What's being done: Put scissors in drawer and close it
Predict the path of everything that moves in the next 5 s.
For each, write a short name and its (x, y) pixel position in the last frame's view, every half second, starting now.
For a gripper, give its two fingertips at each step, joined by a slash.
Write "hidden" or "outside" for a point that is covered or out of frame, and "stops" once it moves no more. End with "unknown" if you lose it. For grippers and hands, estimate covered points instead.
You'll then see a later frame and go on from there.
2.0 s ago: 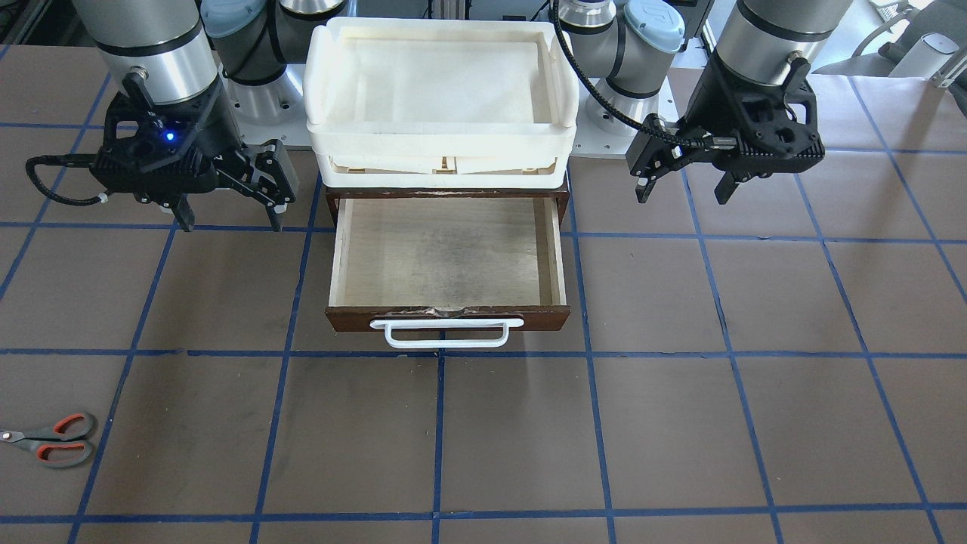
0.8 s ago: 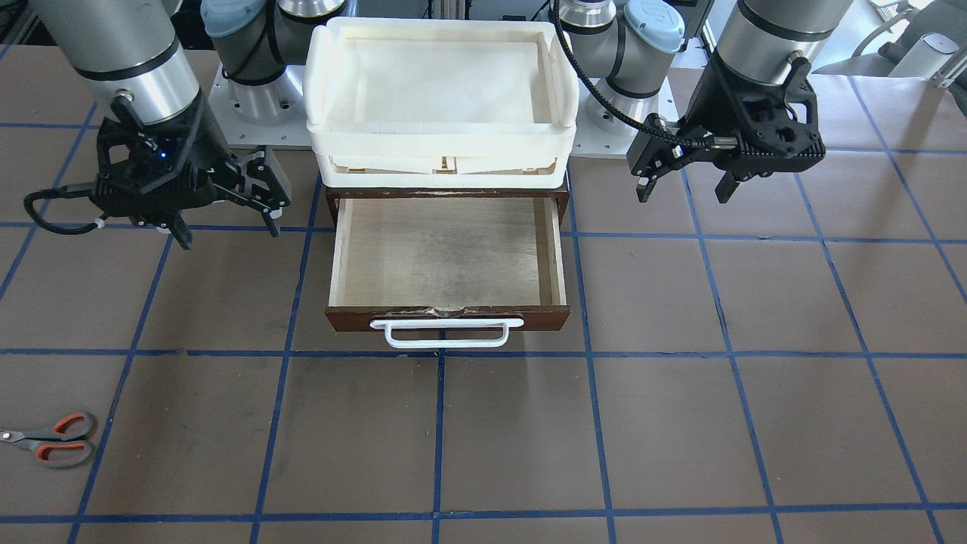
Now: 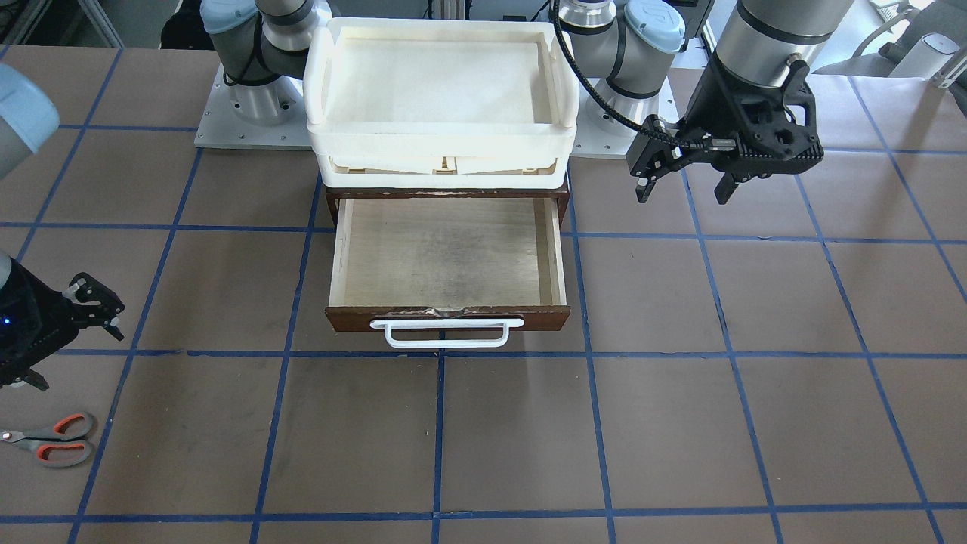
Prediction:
scissors with grey and orange handles: (27, 438) (27, 439) (26, 439) (26, 439) (28, 438) (29, 437) (29, 435) (28, 432) (24, 410) (18, 377) (125, 333)
robot's right gripper: (116, 336)/(46, 381) (72, 374)/(24, 433) (37, 397)/(6, 456) (39, 398)/(14, 451) (43, 399)/(21, 450) (43, 403)/(23, 450) (41, 409)/(23, 449) (34, 422)/(25, 443) (14, 419)/(4, 440) (1, 381)/outside (80, 320)/(70, 343)

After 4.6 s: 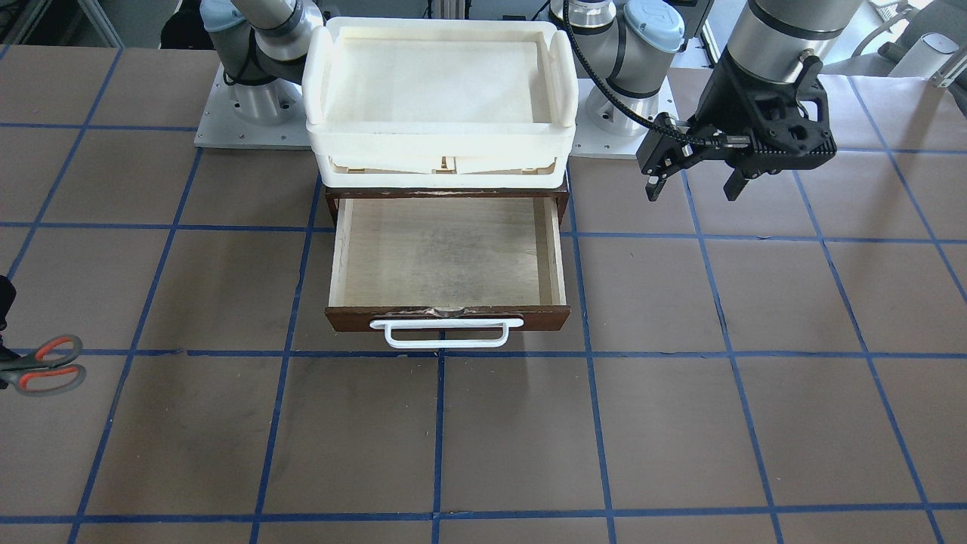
scissors with grey and orange handles: (17, 367) (170, 319) (314, 275) (367, 268) (421, 262) (455, 265) (456, 278) stops
robot's left gripper: (724, 197)/(653, 197) (725, 196)/(653, 197) (725, 196)/(654, 197) (725, 196)/(654, 197) (725, 196)/(654, 197) (724, 196)/(653, 197) (724, 196)/(653, 197) (730, 194)/(658, 196) (732, 197)/(660, 200) (736, 218)/(663, 220) (701, 266)/(628, 270)
robot's right gripper: (12, 363)/(1, 386) (128, 304)/(119, 327) (319, 268)/(315, 289) (433, 259)/(432, 277) (451, 253)/(452, 271) (452, 252)/(452, 271) (449, 237)/(449, 281) (355, 234)/(322, 288) (248, 227)/(161, 258) (236, 201)/(144, 207) (259, 177)/(175, 183)

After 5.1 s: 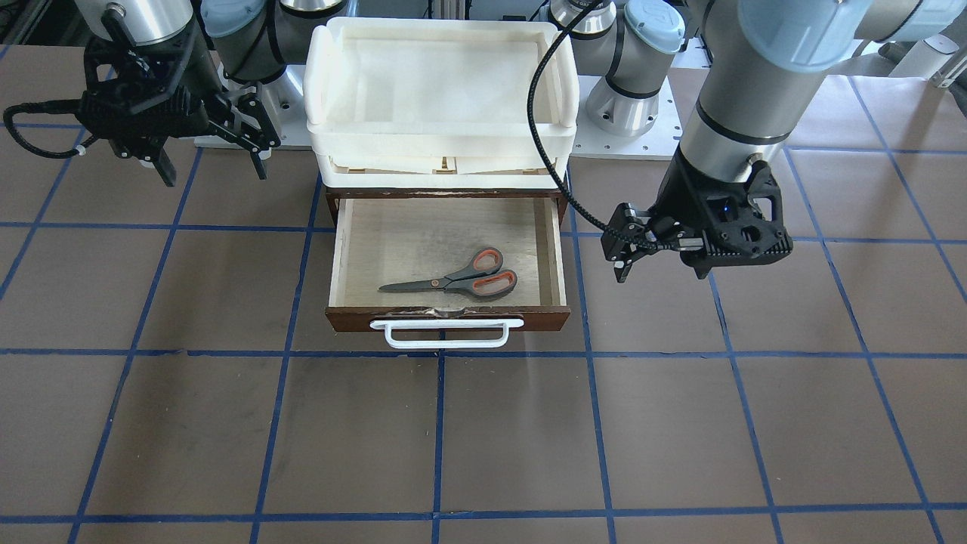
scissors with grey and orange handles: (456, 278) (456, 278) (456, 278) (456, 278) (456, 273) (456, 268) (456, 262) (456, 253) (456, 243) (456, 233) (456, 224)
wooden drawer with white handle: (447, 266) (447, 266) (447, 266) (447, 266) (447, 260) (447, 254) (447, 247) (447, 239) (447, 230) (447, 220) (447, 211)
robot's left gripper: (693, 272)/(621, 276) (616, 322)/(547, 331) (562, 359)/(497, 368) (535, 368)/(474, 376) (527, 360)/(467, 368) (528, 342)/(469, 350) (529, 329)/(469, 336) (526, 320)/(467, 327) (529, 305)/(470, 312) (528, 292)/(470, 299) (532, 277)/(475, 284)
robot's right gripper: (261, 176)/(178, 182) (266, 169)/(183, 175) stops

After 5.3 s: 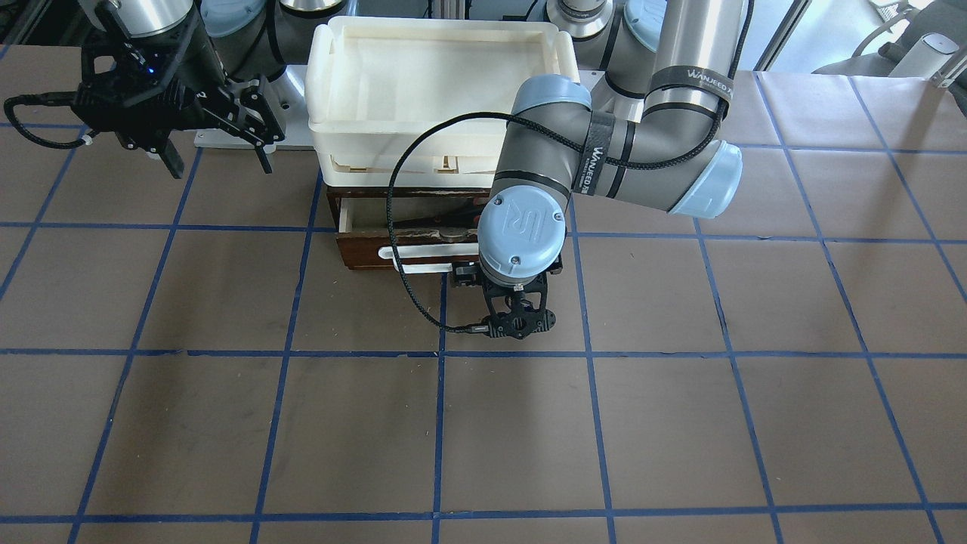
wooden drawer with white handle: (447, 206) (447, 196) (447, 188) (447, 182) stops
robot's left gripper: (533, 270)/(476, 278) (533, 257)/(477, 264) (534, 248)/(479, 255) (537, 239)/(482, 247) (536, 234)/(481, 241) (537, 238)/(481, 245) (576, 277)/(512, 285) (672, 295)/(597, 303) (748, 256)/(670, 265) (753, 231)/(677, 239) (743, 211)/(669, 218)

